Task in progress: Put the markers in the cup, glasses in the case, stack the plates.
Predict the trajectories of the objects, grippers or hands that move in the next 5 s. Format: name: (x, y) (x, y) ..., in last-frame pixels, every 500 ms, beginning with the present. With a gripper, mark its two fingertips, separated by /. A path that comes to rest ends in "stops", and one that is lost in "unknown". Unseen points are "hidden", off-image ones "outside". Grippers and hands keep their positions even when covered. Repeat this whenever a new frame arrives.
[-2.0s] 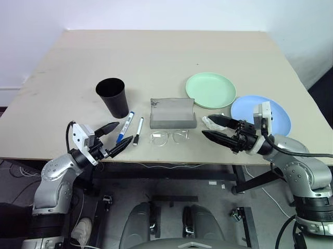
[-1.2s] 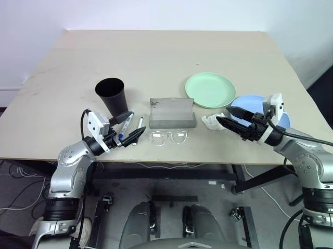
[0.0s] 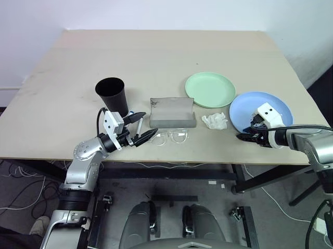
blue plate: (261, 114) (260, 112) (262, 91) (205, 72) (208, 82) stops
crumpled white tissue: (214, 121) (214, 121) (214, 121) (214, 120) (213, 119) (213, 120) (214, 120) (213, 119) (213, 113) (210, 88) (207, 80)
left gripper: (146, 113)/(158, 129) (145, 114)/(157, 130) (144, 113)/(156, 129) (141, 111)/(154, 126) (135, 115)/(148, 130) (136, 112)/(150, 128) (138, 110)/(151, 126) (139, 108)/(152, 124) (139, 108)/(152, 123) (140, 104)/(154, 120) (140, 103)/(154, 119)
right gripper: (243, 130)/(236, 135) (245, 120)/(241, 123) (248, 91)/(243, 93) (197, 80)/(194, 84) (198, 92)/(195, 95) (204, 83)/(196, 92) (217, 85)/(205, 97) (219, 113)/(209, 123) (216, 116)/(211, 122) (210, 93)/(206, 97) (209, 79)/(202, 84)

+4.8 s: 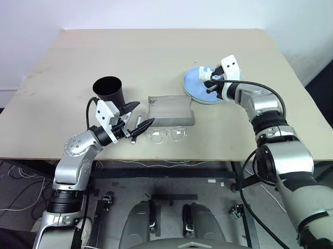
blue plate: (208, 84) (207, 84) (207, 84) (207, 84) (206, 84) (203, 83) stops
crumpled white tissue: (209, 75) (203, 88) (203, 88) (203, 88) (202, 87) (199, 87) stops
clear eyeglasses: (167, 135) (166, 135) (166, 135) (166, 135) (165, 135) (164, 135) (163, 135) (164, 135) (166, 128) (164, 105) (164, 107)
left gripper: (140, 102)/(155, 118) (139, 104)/(153, 120) (127, 116)/(140, 131) (115, 128)/(126, 143) (122, 131)/(133, 146) (125, 132)/(137, 147) (127, 131)/(139, 146) (129, 129)/(142, 144) (130, 127)/(142, 142) (130, 128)/(142, 143) (129, 130)/(142, 145)
right gripper: (208, 80)/(204, 83) (211, 78)/(199, 87) (190, 97)/(182, 108) (169, 117)/(166, 130) (166, 124)/(165, 137) (165, 127)/(165, 140) (164, 130)/(163, 140) (161, 132)/(161, 136) (165, 124)/(165, 128) (163, 101)/(163, 105) (164, 104)/(163, 108)

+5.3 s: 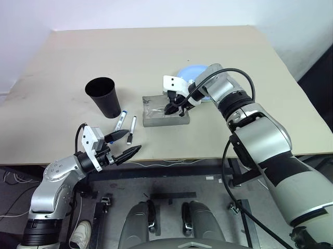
gray glasses case: (165, 111) (164, 111) (164, 111) (164, 111) (162, 111) (162, 111) (163, 113) (163, 118) stops
left gripper: (129, 131)/(142, 146) (129, 132)/(142, 147) (129, 132)/(141, 148) (128, 132)/(140, 146) (126, 131)/(138, 146) (125, 128)/(138, 143) (125, 128)/(138, 143) (125, 128)/(139, 143) (125, 129)/(138, 143) (124, 131)/(137, 145) (123, 125)/(136, 139)
right gripper: (164, 110)/(164, 114) (164, 113)/(164, 117) (164, 112)/(164, 120) (162, 106)/(162, 119) (158, 88)/(157, 98) (161, 81)/(159, 83) (164, 95)/(163, 97) (163, 103)/(162, 106) (161, 108)/(160, 111) (160, 112)/(159, 115) (156, 116)/(155, 119)

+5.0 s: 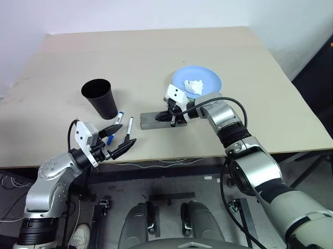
blue plate: (197, 82) (198, 82) (201, 83) (201, 83) (201, 83) (201, 83) (201, 83) (201, 83) (201, 83) (202, 83) (205, 84)
crumpled white tissue: (194, 87) (195, 87) (197, 87) (198, 87) (198, 87) (198, 87) (198, 87) (198, 87) (198, 87) (199, 87) (202, 87)
blue-capped marker: (115, 129) (117, 128) (118, 127) (118, 127) (118, 127) (118, 127) (117, 127) (116, 126) (127, 110) (134, 71) (104, 42)
black-capped marker: (129, 131) (130, 131) (131, 130) (131, 130) (131, 130) (131, 130) (132, 130) (131, 130) (132, 130) (132, 130) (135, 129)
left gripper: (123, 125)/(136, 139) (102, 122)/(119, 130) (103, 121)/(120, 127) (105, 114)/(122, 118) (108, 121)/(124, 124) (109, 126)/(125, 128) (115, 128)/(120, 129) (114, 127)/(118, 128) (123, 114)/(128, 116) (128, 77)/(135, 80) (100, 49)/(108, 51)
right gripper: (156, 116)/(155, 119) (154, 109)/(153, 113) (158, 106)/(157, 109) (161, 101)/(160, 104) (165, 99)/(164, 102) (167, 98)/(166, 100) (169, 98)/(168, 101) (169, 98)/(168, 101) (169, 97)/(168, 100) (171, 94)/(170, 96) (183, 91)/(182, 93)

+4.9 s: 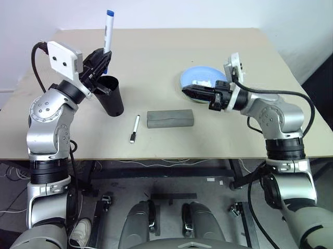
blue-capped marker: (108, 42) (91, 41) (92, 48) (109, 84) (109, 99) stops
left gripper: (104, 49)/(111, 52) (88, 48)/(96, 50) (90, 55)/(98, 57) (88, 59)/(103, 64) (92, 66)/(113, 75) (111, 90)/(129, 102) (114, 113)/(132, 121) (123, 120)/(140, 124) (129, 126)/(142, 128) (133, 127)/(139, 128) (131, 128)/(135, 129)
right gripper: (183, 88)/(182, 91) (182, 101)/(181, 103) (184, 96)/(183, 99) (185, 95)/(184, 98) (185, 95)/(184, 98) (190, 94)/(189, 96) (192, 89)/(191, 92) (192, 87)/(191, 90) stops

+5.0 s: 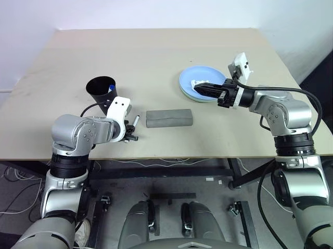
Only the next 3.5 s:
black-capped marker: (133, 129) (130, 116) (142, 74) (109, 32) (93, 55) (90, 62) (100, 91) hidden
left gripper: (131, 128)/(135, 129) (127, 116)/(131, 118) (138, 76)/(144, 78) (106, 37)/(113, 39) (90, 58)/(96, 59) (87, 64)/(93, 65) (91, 66)/(108, 71) (86, 73)/(111, 84)
right gripper: (195, 86)/(194, 89) (195, 87)/(194, 90) (194, 90)/(193, 92) (198, 95)/(197, 98) stops

